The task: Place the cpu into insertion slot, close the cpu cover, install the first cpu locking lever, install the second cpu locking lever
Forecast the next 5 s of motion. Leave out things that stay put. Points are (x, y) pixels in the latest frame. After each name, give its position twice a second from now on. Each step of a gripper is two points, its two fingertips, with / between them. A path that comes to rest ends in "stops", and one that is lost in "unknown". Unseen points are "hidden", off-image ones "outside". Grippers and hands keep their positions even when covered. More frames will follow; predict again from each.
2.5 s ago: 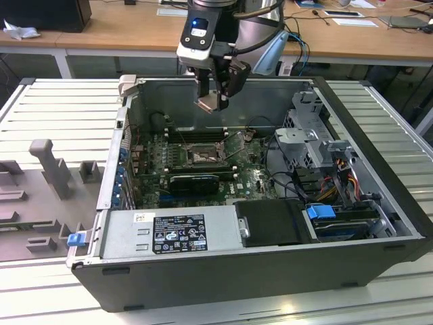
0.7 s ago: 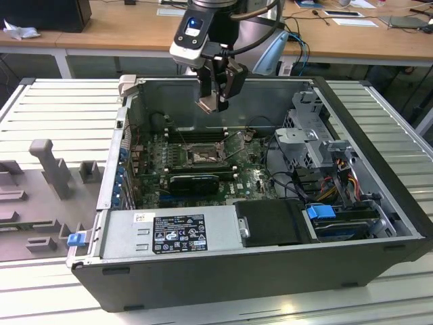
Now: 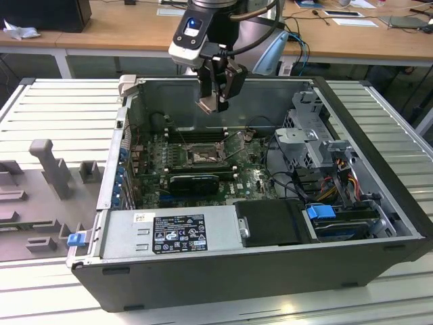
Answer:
square silver CPU: (212, 102) (212, 103) (212, 104) (212, 105) (212, 106) (213, 107) (213, 108) (214, 109) stops
gripper: (221, 111)/(208, 99) (221, 112)/(208, 100) (220, 113)/(209, 100) (219, 114)/(209, 100) (218, 115)/(210, 101) (217, 116)/(211, 102) (217, 117)/(212, 103) (216, 118)/(213, 103) (216, 118)/(213, 104) (216, 119)/(214, 105) (215, 122)/(214, 108)

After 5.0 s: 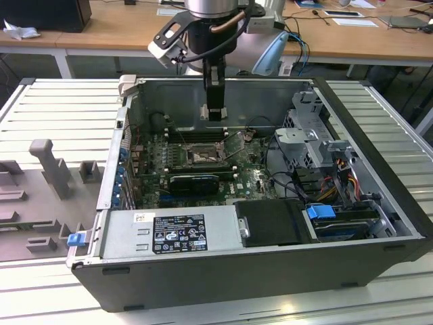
square silver CPU: (214, 112) (213, 117) (212, 122) (211, 128) (210, 133) (210, 137) (209, 142) (209, 144) (208, 144) (207, 145) (206, 147)
gripper: (215, 122)/(214, 108) (214, 127)/(213, 112) (214, 130)/(211, 116) (213, 137)/(211, 123) (212, 143)/(210, 128) (211, 148)/(208, 133) (210, 152)/(208, 138) (210, 153)/(207, 139) (209, 153)/(207, 139) (208, 155)/(206, 140) (207, 155)/(205, 141)

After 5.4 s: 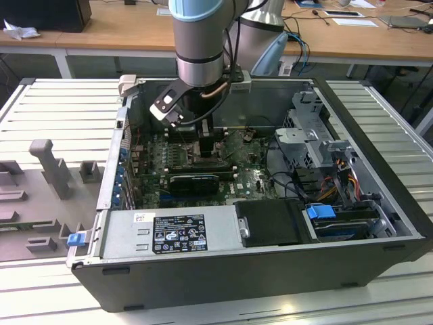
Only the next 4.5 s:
gripper: (206, 157)/(204, 144) (205, 159)/(203, 145) (205, 161)/(203, 148) (205, 161)/(204, 148) (205, 162)/(204, 149) (205, 162)/(204, 149) (205, 162)/(204, 147) (205, 160)/(204, 144) (206, 158)/(204, 142) (205, 148)/(205, 148)

